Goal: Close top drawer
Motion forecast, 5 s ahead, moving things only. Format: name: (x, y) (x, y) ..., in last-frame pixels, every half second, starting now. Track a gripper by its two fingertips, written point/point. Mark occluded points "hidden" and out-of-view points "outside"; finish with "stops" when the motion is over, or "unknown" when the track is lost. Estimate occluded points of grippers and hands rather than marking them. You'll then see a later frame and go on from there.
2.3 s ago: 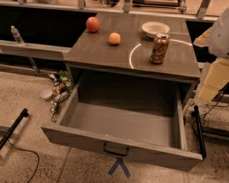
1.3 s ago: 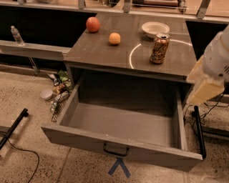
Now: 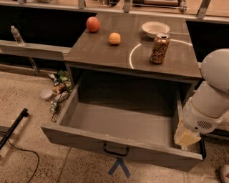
grey top drawer: (124, 119) (124, 119) (124, 119) (124, 118) (124, 117) (124, 114) (125, 112) (126, 109) (126, 105) stops
robot gripper: (177, 144)/(175, 138) (171, 156)/(168, 150) (164, 168)/(162, 163) (155, 163)/(153, 158) (145, 158)/(144, 153) (144, 152)/(144, 147) (143, 146)/(143, 141) (143, 138)/(142, 133) (142, 129)/(142, 124) (146, 131)/(146, 126) (150, 133)/(151, 127)

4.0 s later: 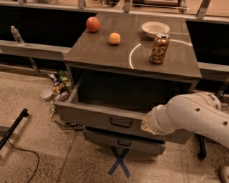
robot gripper: (142, 129)/(142, 124) (146, 131)/(146, 126) (150, 133)/(151, 127) (155, 130)/(157, 125) (157, 120)/(158, 115) (154, 115)/(156, 110) (153, 115)/(155, 111) (154, 122)/(156, 117) (154, 127)/(155, 123) (153, 132)/(155, 128) (151, 131)/(152, 127)

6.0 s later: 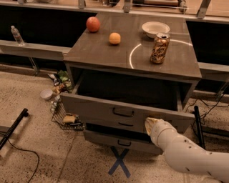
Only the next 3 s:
grey top drawer: (128, 100) (128, 98) (129, 96) (130, 94) stops
robot gripper: (145, 122)/(147, 118) (147, 116)/(149, 112) (150, 109)/(152, 105) (151, 104)/(153, 101) (152, 104)/(154, 100) (154, 107)/(156, 103) (160, 118)/(162, 113)

